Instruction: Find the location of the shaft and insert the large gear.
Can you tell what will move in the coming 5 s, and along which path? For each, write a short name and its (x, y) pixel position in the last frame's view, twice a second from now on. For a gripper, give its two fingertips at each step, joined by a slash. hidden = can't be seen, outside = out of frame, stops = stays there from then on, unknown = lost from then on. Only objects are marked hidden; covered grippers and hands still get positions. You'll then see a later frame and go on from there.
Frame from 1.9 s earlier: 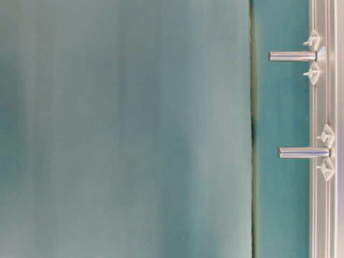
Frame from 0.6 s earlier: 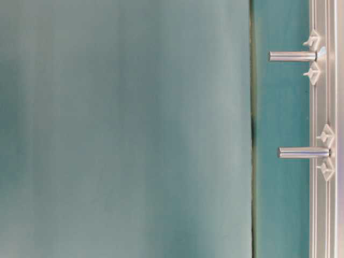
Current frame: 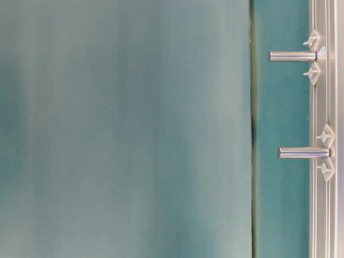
robot's left gripper: outside (263, 255)/(265, 257) (301, 217)/(304, 219) (342, 196)/outside outside outside outside outside outside outside outside

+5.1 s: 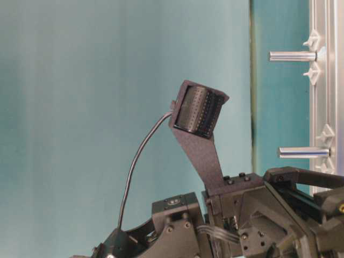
large blue gear: hidden hidden hidden hidden (343, 173) (328, 152) (280, 121) (241, 99) (235, 76) (237, 51) (255, 43)
robot's left gripper: outside outside outside outside outside (297, 132)/(338, 150) (238, 107)/(262, 113) (206, 86)/(222, 89) (199, 62)/(214, 59) (215, 39)/(233, 35) (225, 35)/(244, 30)

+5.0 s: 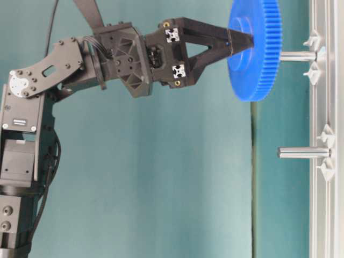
large blue gear: (255, 43) (261, 52) (265, 56) (260, 58) (262, 55) (270, 52) (269, 55) (269, 55) (268, 55) (275, 54) (305, 54)
robot's left gripper: (225, 35)/(244, 30) (236, 46)/(256, 41) (239, 46)/(258, 41) (235, 54)/(253, 49) (240, 47)/(260, 41) (245, 49)/(265, 43) (244, 59)/(263, 55) (244, 60)/(263, 56) (241, 61)/(263, 56) (239, 56)/(260, 51) (234, 53)/(255, 49)

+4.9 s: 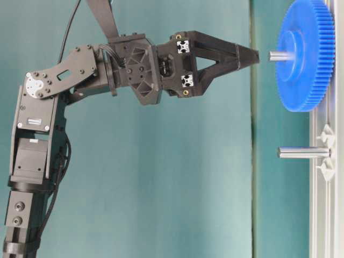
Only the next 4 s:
robot's left gripper: (234, 53)/(255, 48) (235, 53)/(256, 48) (232, 44)/(254, 40) (212, 50)/(230, 46) (193, 65)/(208, 60) (175, 77)/(186, 69) (167, 93)/(173, 82) (152, 112)/(151, 100) (144, 123)/(141, 114)

